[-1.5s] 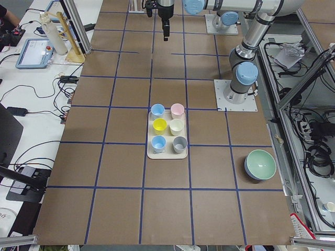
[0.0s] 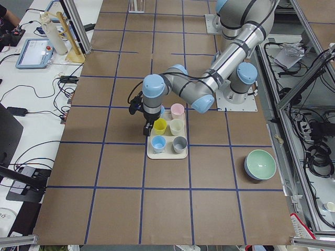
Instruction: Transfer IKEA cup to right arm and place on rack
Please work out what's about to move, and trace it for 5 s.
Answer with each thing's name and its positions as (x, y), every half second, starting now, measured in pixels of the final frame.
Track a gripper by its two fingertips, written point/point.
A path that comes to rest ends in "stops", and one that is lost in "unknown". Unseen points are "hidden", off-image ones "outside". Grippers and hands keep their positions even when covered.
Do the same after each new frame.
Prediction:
light blue cup: (159, 144) (159, 144) (158, 143) (158, 143) (157, 142) (157, 131) (157, 98) (155, 65) (152, 30) (150, 10) hidden
robot's left gripper: (149, 135)/(154, 121) (152, 152)/(158, 137) (155, 156)/(160, 141) (156, 154)/(158, 146) (157, 150)/(157, 149) (153, 142)/(153, 142) (155, 111)/(155, 111) (154, 69)/(154, 69) (151, 31)/(151, 30) (152, 8)/(152, 7) outside

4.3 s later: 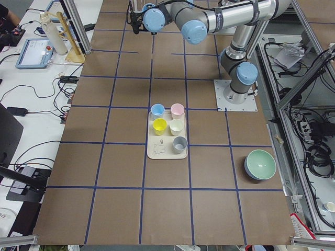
robot's left gripper: (151, 17)/(151, 16) outside outside outside outside outside outside outside outside outside (161, 14)/outside

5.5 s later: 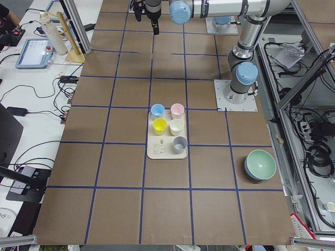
robot's left gripper: (155, 37)/(152, 23) (152, 44)/(150, 33) (151, 39)/(151, 28) (150, 37)/(150, 27) stops

